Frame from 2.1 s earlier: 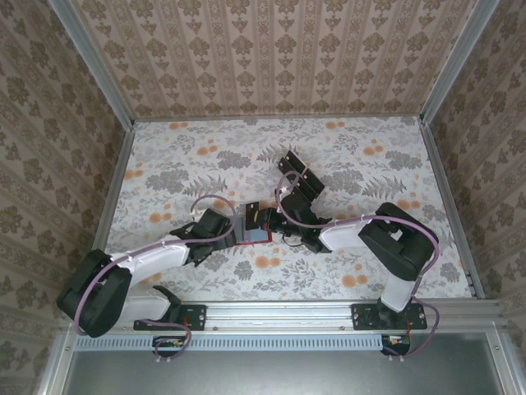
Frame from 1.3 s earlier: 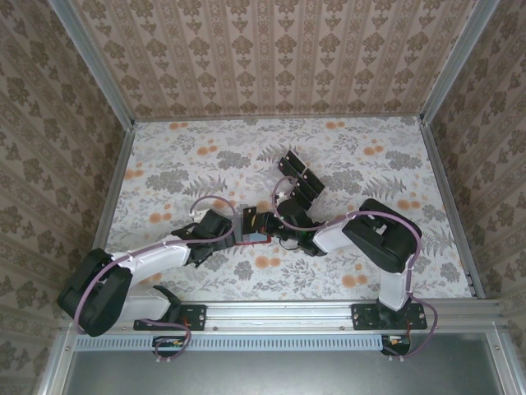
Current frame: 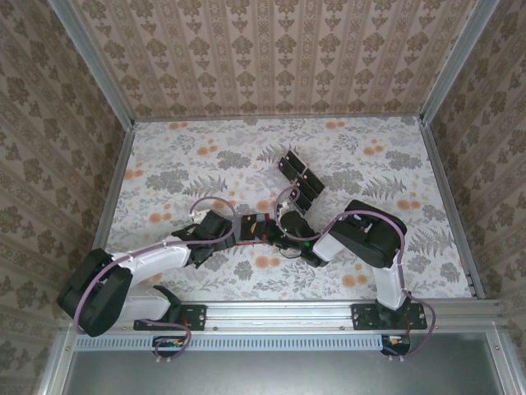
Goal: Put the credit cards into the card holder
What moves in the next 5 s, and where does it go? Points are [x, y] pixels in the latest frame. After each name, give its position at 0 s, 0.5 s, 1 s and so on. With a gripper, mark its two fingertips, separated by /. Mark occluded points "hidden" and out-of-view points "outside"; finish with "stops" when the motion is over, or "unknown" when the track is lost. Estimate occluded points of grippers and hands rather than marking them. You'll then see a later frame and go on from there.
black credit card: [249, 227] [248, 228] [244, 228] [242, 228] [240, 228] [236, 227] [234, 228] [232, 229] stops
robot's left gripper: [198, 241]/[225, 234] [198, 241]/[225, 234] [197, 241]/[225, 234] [189, 242]/[216, 234] stops
robot's right gripper: [252, 228]/[253, 229] [251, 230]/[251, 230] [246, 229]/[247, 229] [244, 226]/[251, 228] [247, 228]/[250, 228] [242, 226]/[244, 226] [237, 227]/[244, 228] [240, 228]/[248, 228] [240, 229]/[246, 229] [234, 229]/[239, 229] [228, 229]/[237, 229]

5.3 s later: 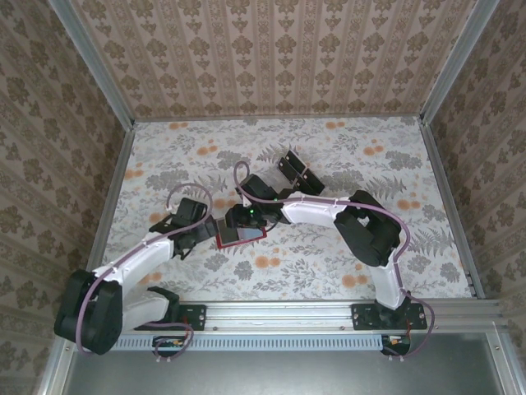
robot's left gripper: [181, 238]/[208, 226] [179, 236]/[206, 224] [180, 238]/[207, 226] [183, 237]/[210, 226] [185, 237]/[211, 226] [188, 233]/[214, 224] [193, 232]/[219, 223] [196, 235]/[222, 227] [198, 235]/[224, 227] [203, 238]/[230, 233] [210, 238]/[237, 236]
robot's right gripper: [229, 223]/[239, 223] [228, 227]/[239, 227] [225, 230]/[237, 230] [228, 222]/[240, 220] [249, 226]/[261, 223] [253, 230]/[266, 228] [244, 216]/[258, 214] [245, 221]/[258, 219] [249, 225]/[263, 223] [244, 223]/[257, 224] [241, 221]/[253, 223]

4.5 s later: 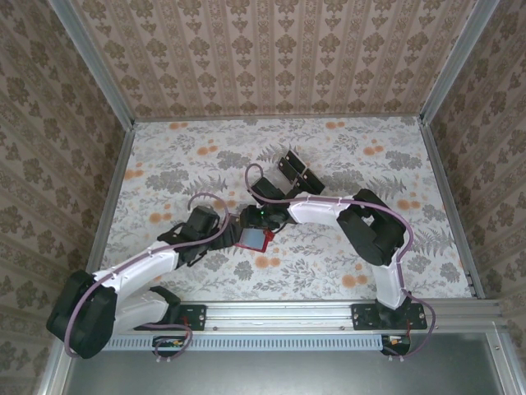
robot's left gripper: [203, 238]/[230, 233] [210, 238]/[237, 236] [214, 236]/[242, 235] [211, 236]/[239, 235] [211, 236]/[238, 234] [209, 232]/[237, 230] [211, 234]/[239, 233] stops

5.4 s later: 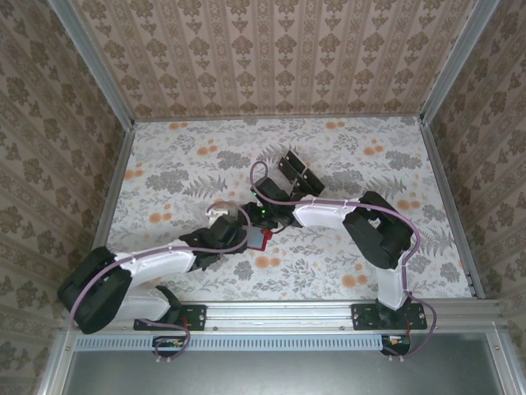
black credit card: hidden hidden hidden hidden [300, 199] [300, 199] [300, 198] [300, 195] [294, 187] [275, 213] [271, 216]
robot's left gripper: [211, 236]/[239, 235] [187, 231]/[216, 225] [186, 236]/[214, 230] [198, 228]/[226, 224] [197, 230]/[225, 227] [197, 230]/[225, 227] [197, 230]/[225, 227] [197, 230]/[225, 227] [189, 228]/[217, 223] [193, 240]/[221, 234] [194, 243]/[223, 236]
robot's right gripper: [240, 219]/[253, 222] [216, 216]/[229, 218] [218, 217]/[231, 218] [265, 187]/[279, 185] [292, 197]/[305, 192] [296, 198]/[307, 194] [298, 198]/[303, 196] [298, 193]/[298, 193] [291, 182]/[292, 182] [276, 211]/[276, 211] [270, 216]/[271, 216]

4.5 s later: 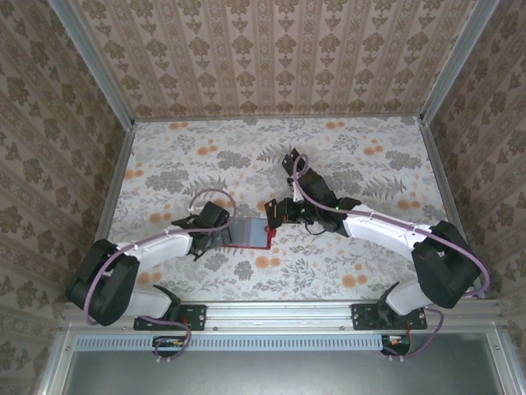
black credit card: [275, 213] [271, 216] [267, 220] [263, 222] [260, 224] [256, 227] [254, 228] [252, 228] [250, 229] [248, 230] [253, 230]
robot's left gripper: [193, 240]/[221, 234] [194, 243]/[223, 237] [207, 235]/[235, 231] [207, 239]/[236, 235] [203, 241]/[232, 237] [203, 241]/[231, 237] [200, 242]/[228, 237] [199, 242]/[227, 238] [199, 243]/[227, 237] [197, 242]/[225, 237] [200, 235]/[229, 233]
robot's right gripper: [276, 211]/[277, 211] [270, 215]/[271, 215] [266, 218]/[267, 218] [265, 221]/[266, 221] [262, 222]/[262, 222] [258, 226]/[259, 226] [257, 225]/[257, 225] stops

